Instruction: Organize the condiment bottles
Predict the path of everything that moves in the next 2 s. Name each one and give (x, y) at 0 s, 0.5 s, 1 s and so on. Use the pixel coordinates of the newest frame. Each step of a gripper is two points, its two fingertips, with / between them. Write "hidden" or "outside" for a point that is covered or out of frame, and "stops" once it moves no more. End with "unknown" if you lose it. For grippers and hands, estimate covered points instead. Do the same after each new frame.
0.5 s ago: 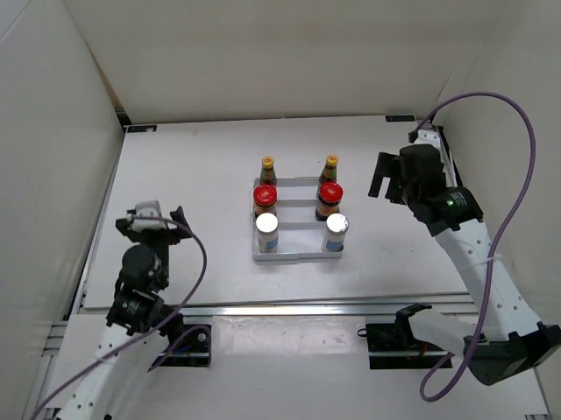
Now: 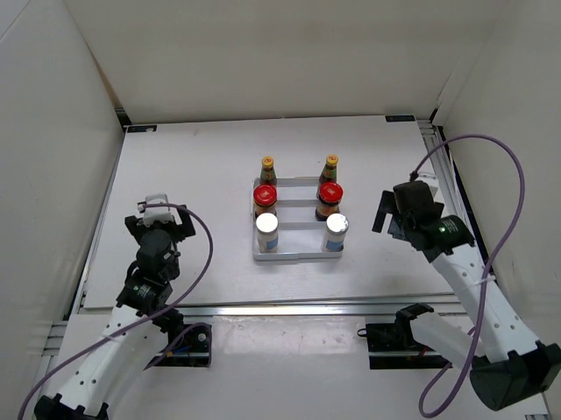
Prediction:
robot's left gripper: (147, 216)/(180, 209) (147, 218)/(180, 209) (164, 213)/(195, 210) (160, 217)/(188, 210) (169, 207)/(198, 203)
robot's right gripper: (382, 223)/(416, 231) (394, 222)/(429, 233) stops

